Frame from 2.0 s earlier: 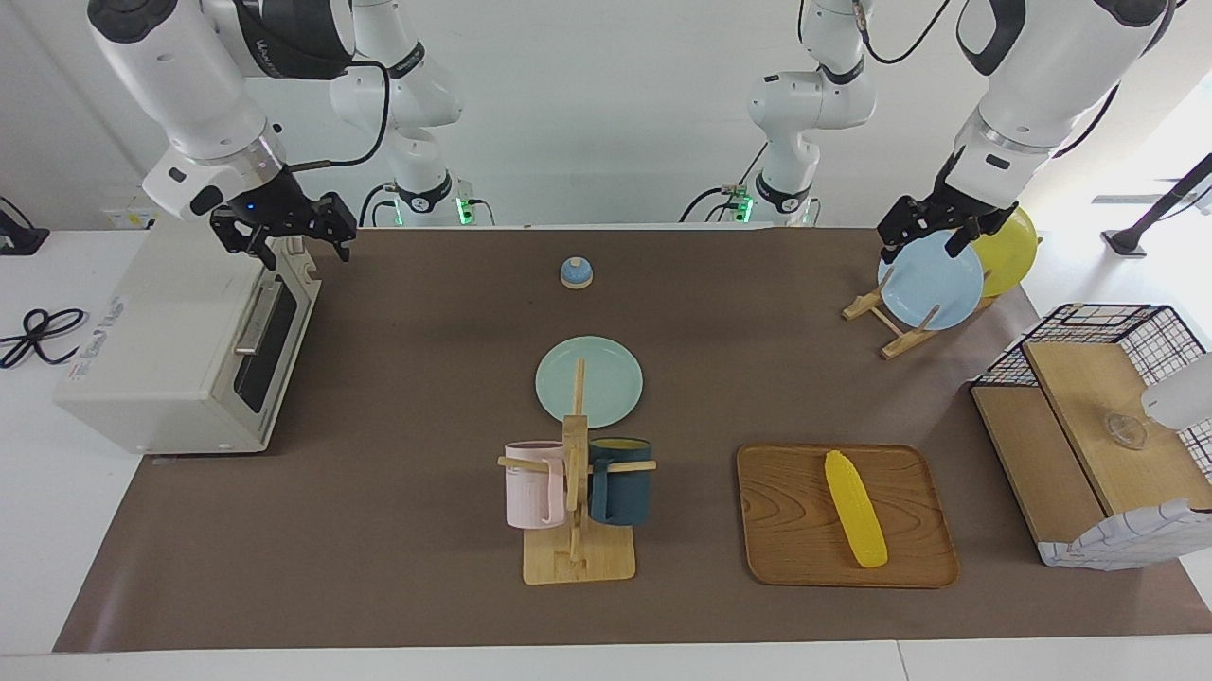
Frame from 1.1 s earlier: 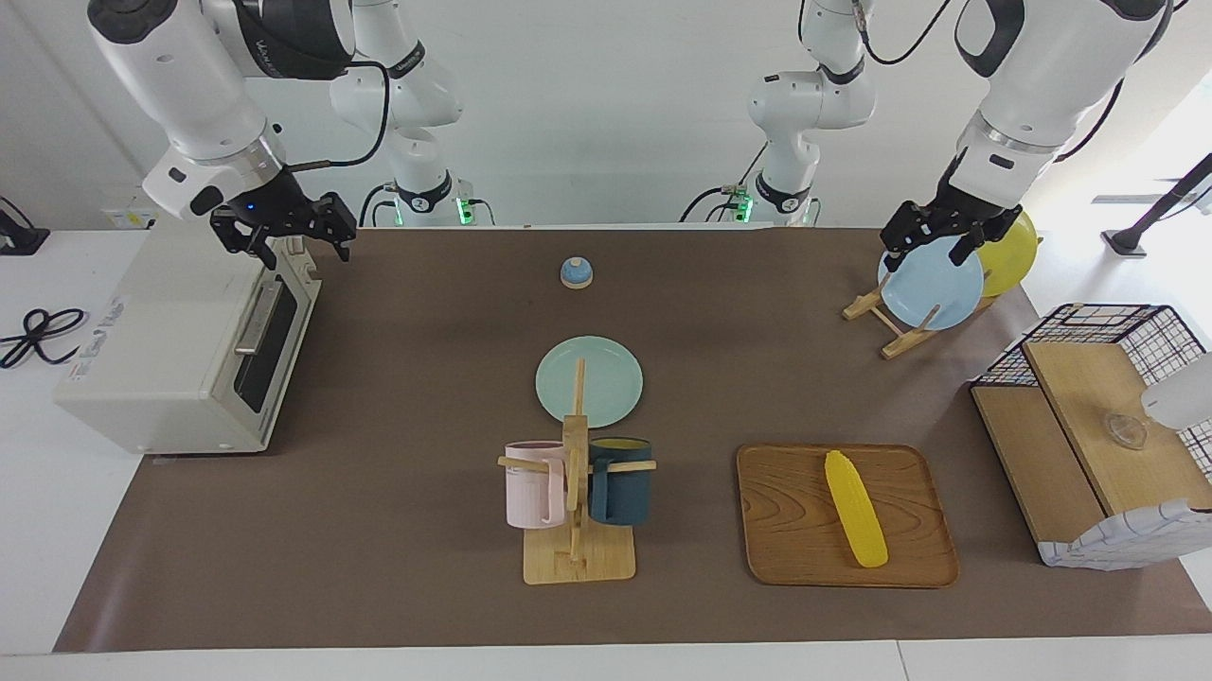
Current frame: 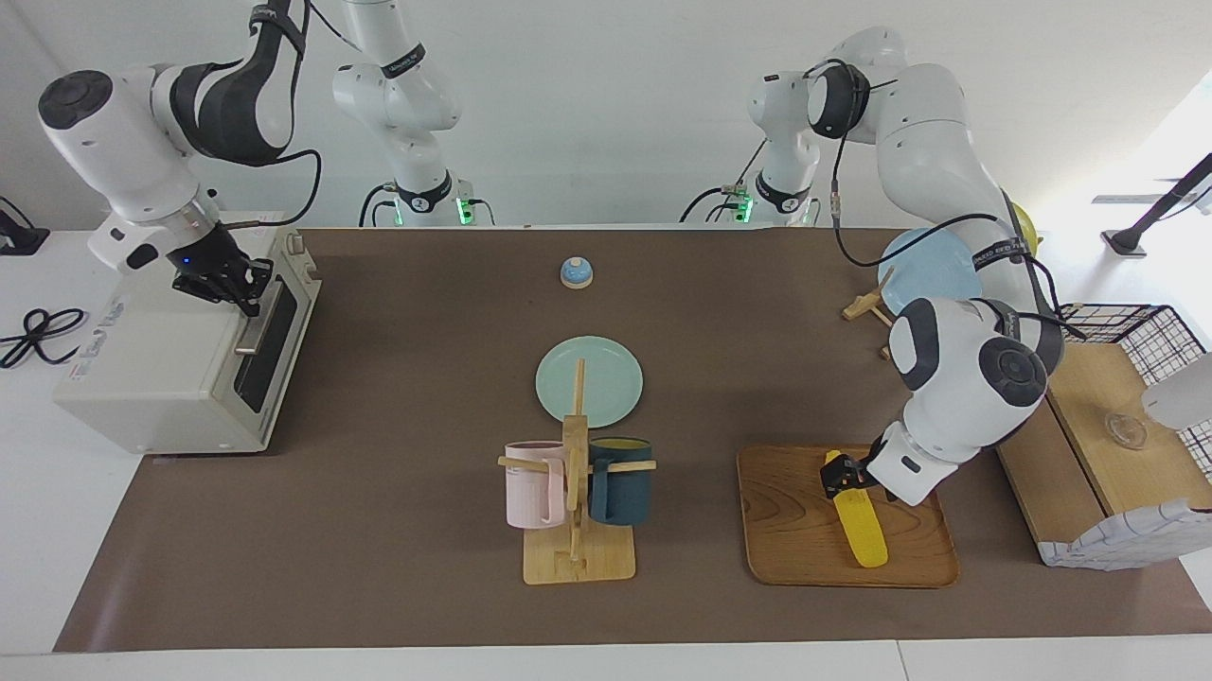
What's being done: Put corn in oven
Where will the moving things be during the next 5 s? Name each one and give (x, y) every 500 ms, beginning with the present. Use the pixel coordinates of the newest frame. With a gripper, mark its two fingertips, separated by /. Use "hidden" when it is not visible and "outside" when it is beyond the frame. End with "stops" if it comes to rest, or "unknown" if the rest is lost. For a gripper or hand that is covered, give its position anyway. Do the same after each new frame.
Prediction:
yellow corn cob: (856, 507) (856, 507) (854, 507) (839, 441) (772, 370) (619, 345) (610, 358) (601, 384) stops
oven door with glass window: (273, 346) (273, 346) (282, 348) (296, 350) (314, 356) (328, 367) stops
robot's left gripper: (837, 499)/(893, 501) (833, 523)/(888, 526) (843, 525)/(876, 528) (823, 456)/(858, 457) (686, 363)/(719, 364) (599, 353)/(629, 355) (579, 384)/(608, 387) (582, 397)/(610, 398) (615, 396)/(666, 396) (701, 371)/(756, 368) (805, 367)/(862, 362)
robot's right gripper: (252, 313)/(253, 313) (257, 319)/(258, 319) (288, 324)/(289, 324) (331, 340)/(332, 340) (371, 371)/(372, 371) (379, 379)/(379, 379) (385, 389)/(386, 389) (366, 378)/(407, 375) (354, 363)/(410, 358) (415, 355)/(471, 349) (532, 329)/(588, 325)

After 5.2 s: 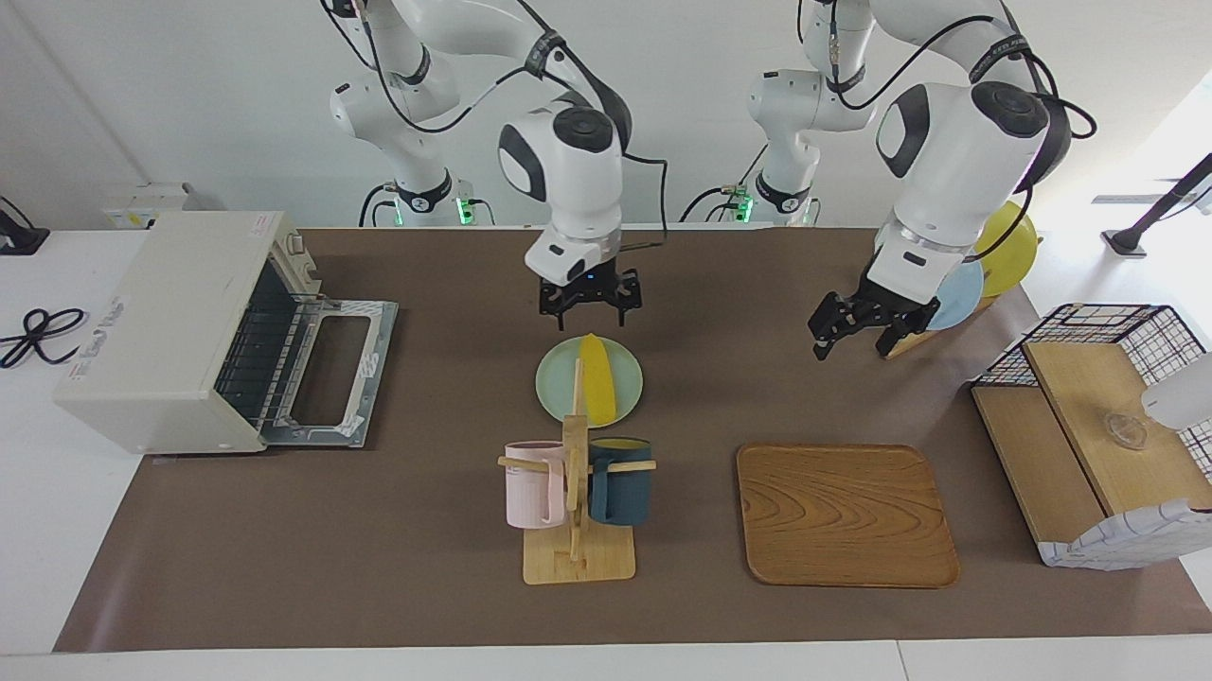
yellow corn cob: (597, 380) (597, 380) (596, 379) (591, 373) (560, 369) (495, 344) (387, 314) (317, 333) (280, 348) (265, 351) (257, 348)
pale green plate: (589, 380) (589, 380) (589, 380) (586, 376) (570, 373) (506, 347) (393, 314) (320, 328) (287, 344) (273, 347) (267, 346)
robot's left gripper: (827, 355)/(884, 350) (859, 319)/(919, 311) (872, 293)/(931, 284) (885, 288)/(946, 281) (883, 285)/(944, 280) (881, 275)/(942, 269) stops
robot's right gripper: (567, 329)/(622, 325) (618, 370)/(667, 367) (626, 375)/(653, 373) (635, 373)/(637, 373) (616, 364)/(617, 364) (528, 333)/(529, 334) (451, 318)/(453, 319) (364, 334)/(366, 335) (335, 345)/(336, 345) (309, 343)/(311, 343) (305, 339)/(333, 342)

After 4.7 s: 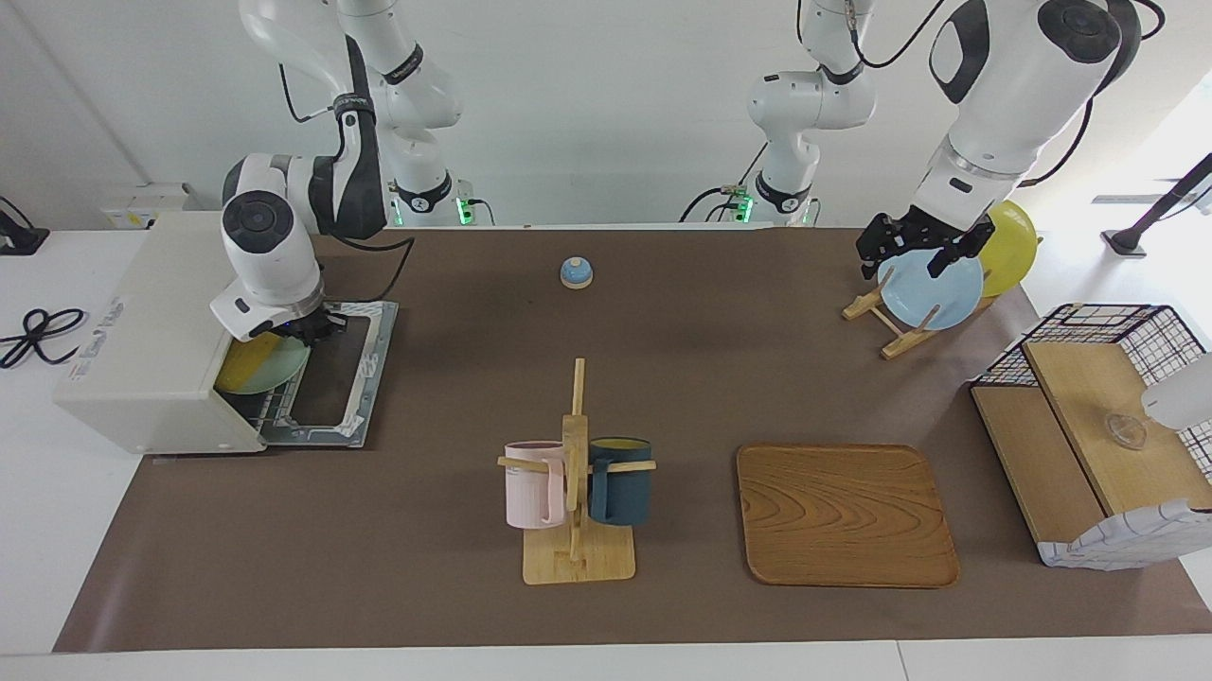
oven door with glass window: (331, 373) (331, 373) (331, 373) (331, 373) (331, 373) (331, 373) (329, 369) (308, 357) (283, 348) (273, 346) (273, 346)
robot's right gripper: (308, 342)/(314, 343) (316, 341)/(343, 342) (383, 335)/(384, 335) (419, 344)/(419, 344) (412, 342)/(413, 342) (407, 342)/(407, 342) (392, 340)/(393, 340) (354, 321)/(355, 321) (295, 305)/(295, 305) (261, 299)/(262, 299) (273, 279)/(282, 279)

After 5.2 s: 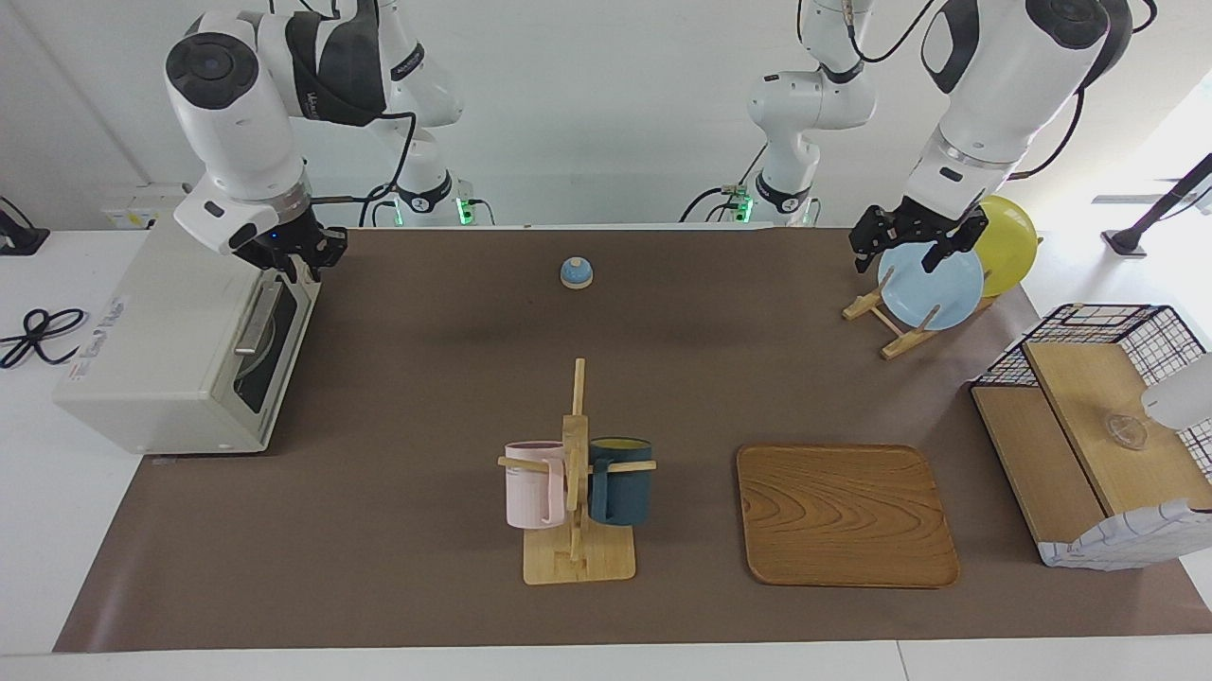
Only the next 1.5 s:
robot's right gripper: (294, 277)/(314, 277) (301, 279)/(361, 273) stops

